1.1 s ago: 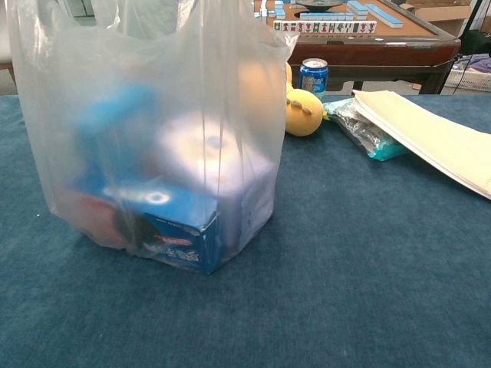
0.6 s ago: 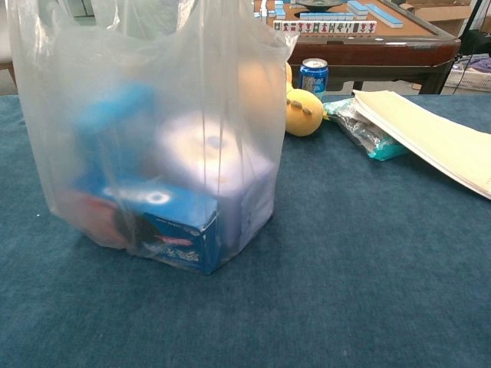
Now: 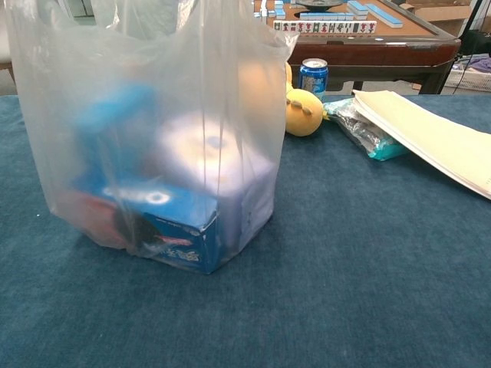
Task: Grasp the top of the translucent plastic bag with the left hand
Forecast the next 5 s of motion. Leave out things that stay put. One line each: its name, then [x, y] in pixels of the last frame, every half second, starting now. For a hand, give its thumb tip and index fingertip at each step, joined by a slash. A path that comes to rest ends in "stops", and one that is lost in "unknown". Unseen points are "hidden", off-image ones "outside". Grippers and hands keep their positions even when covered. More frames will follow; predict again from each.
translucent plastic bag with groceries: [156, 129] [153, 129] [157, 131] [168, 136] [177, 143] [185, 146] [191, 149] [192, 148] [191, 149] [208, 152] [182, 104]
brown plush toy: hidden hidden hidden hidden hidden [114, 90] [111, 102] [105, 121] [103, 135] [105, 141] [105, 142]
left black robot hand: outside outside [86, 0]/[130, 0] [137, 0]/[183, 4] [187, 0]/[235, 13] [234, 0]/[290, 9] [276, 0]/[339, 2] [284, 0]/[342, 2] outside outside outside

